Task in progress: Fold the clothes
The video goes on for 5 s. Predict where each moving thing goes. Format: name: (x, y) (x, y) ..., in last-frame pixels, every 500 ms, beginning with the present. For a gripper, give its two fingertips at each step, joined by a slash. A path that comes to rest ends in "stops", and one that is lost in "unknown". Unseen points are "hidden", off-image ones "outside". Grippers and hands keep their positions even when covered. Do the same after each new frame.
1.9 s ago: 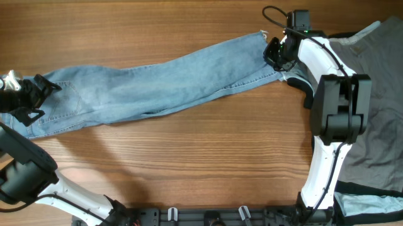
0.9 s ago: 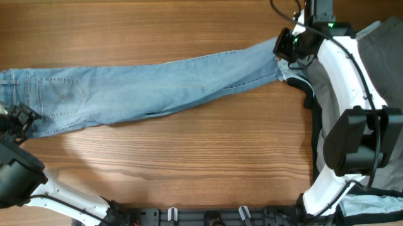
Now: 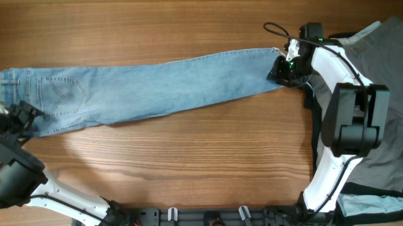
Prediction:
blue jeans: (132, 91) (131, 93) (131, 94) (131, 94) (140, 92) (152, 88) (152, 88) (150, 90) (146, 98) (142, 104) (142, 104)
robot's left gripper: (30, 136)/(43, 113) (27, 98)/(33, 92) outside/(2, 72) outside/(6, 74) outside/(5, 75) (5, 102)/(27, 85) (33, 68)/(52, 65) (39, 81)/(40, 81) (28, 120)/(30, 118) (12, 149)/(23, 135) (0, 156)/(23, 130)
robot's right gripper: (268, 78)/(277, 82) (264, 64)/(273, 68) (263, 81)/(266, 84) (289, 69)/(297, 80) (264, 68)/(264, 68) (280, 54)/(287, 68) (273, 63)/(281, 78) stops

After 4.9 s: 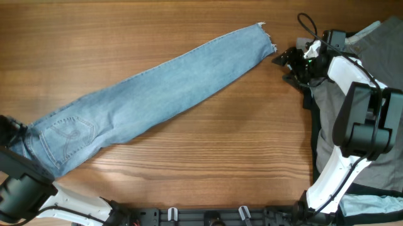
blue jeans: (142, 104) (142, 104) (128, 115) (126, 114) (127, 103) (127, 99) (125, 100) (238, 79) (199, 86) (195, 87) (193, 88)
robot's left gripper: (4, 156)/(23, 135) (18, 118)/(18, 118) (27, 172)/(32, 153) (33, 144)/(34, 142) (53, 131)/(56, 124) (29, 114)/(40, 98) (23, 110)/(35, 92) (30, 104)/(41, 85) (39, 101)/(51, 82) (39, 101)/(51, 82) (91, 82)/(99, 76)
robot's right gripper: (273, 61)/(283, 77) (273, 62)/(283, 77) (274, 62)/(284, 78) (273, 62)/(284, 78) (274, 61)/(284, 78) (243, 61)/(260, 65) (247, 54)/(247, 54) (343, 9)/(344, 9) (181, 54)/(182, 54) (141, 83)/(143, 82) (228, 76)/(229, 76)

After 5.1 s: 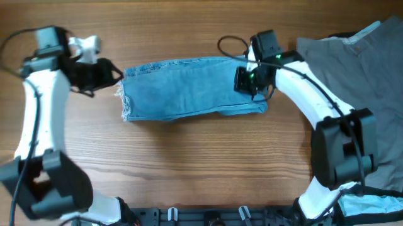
blue jeans: (193, 89) (193, 93) (186, 93) (178, 94) (182, 88) (192, 79) (199, 79) (201, 78) (207, 79) (216, 84) (219, 85)
robot's left gripper: (111, 79)/(121, 76) (106, 84)/(124, 77) (116, 95)/(139, 89) (143, 95)/(145, 95) (123, 61)/(124, 61) (153, 50)/(158, 49) (196, 64)/(219, 68) (147, 30)/(156, 29) (152, 50)/(171, 49) (198, 77)/(206, 78) (187, 80)/(205, 81)
robot's right gripper: (236, 89)/(236, 89) (238, 103)/(239, 103) (221, 113)/(221, 113) (220, 113)/(220, 113) (219, 95)/(219, 95) (216, 104)/(217, 104) (226, 109)/(228, 110) (218, 74)/(237, 76) (206, 74)/(206, 74) (237, 90)/(238, 90) (236, 75)/(238, 75)

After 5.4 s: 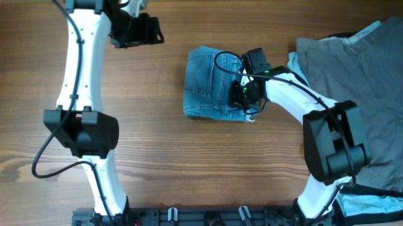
blue jeans: (219, 85) (220, 85) (221, 85) (213, 79) (200, 78) (189, 75) (153, 67) (94, 64) (76, 64) stops
robot's left gripper: (142, 43)/(164, 41) (171, 65)/(189, 64) (198, 109)/(198, 109) (156, 64)/(158, 63) (146, 76)/(169, 63) (185, 96)/(203, 85) (173, 96)/(174, 95) (77, 87)/(88, 64) (52, 75)/(61, 66) (74, 84)/(74, 84) (23, 83)/(54, 62)
robot's right gripper: (231, 103)/(233, 104) (248, 76)/(253, 76) (271, 66)/(276, 67) (231, 77)/(236, 77) (226, 92)/(227, 93) (226, 93)/(227, 93) (240, 86)/(242, 87) (246, 73)/(248, 74) (248, 74)/(250, 74) (249, 73)/(253, 73) (260, 54)/(266, 53)

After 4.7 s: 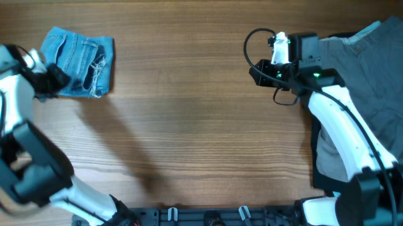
robot's left gripper: (62, 82)/(69, 76) (19, 109)/(57, 87) (15, 119)/(56, 96) (15, 119)/(56, 96) (15, 119)/(56, 96) (15, 119)/(56, 96) (15, 119)/(56, 96) (17, 118)/(58, 96) (59, 99)/(107, 101) (104, 115)/(140, 123) (116, 118)/(147, 124)
robot's right gripper: (251, 70)/(254, 71) (262, 57)/(290, 47) (259, 60)/(289, 56) (291, 95)/(336, 79) (308, 122)/(353, 116) (288, 113)/(325, 108) (285, 117)/(320, 113) stops

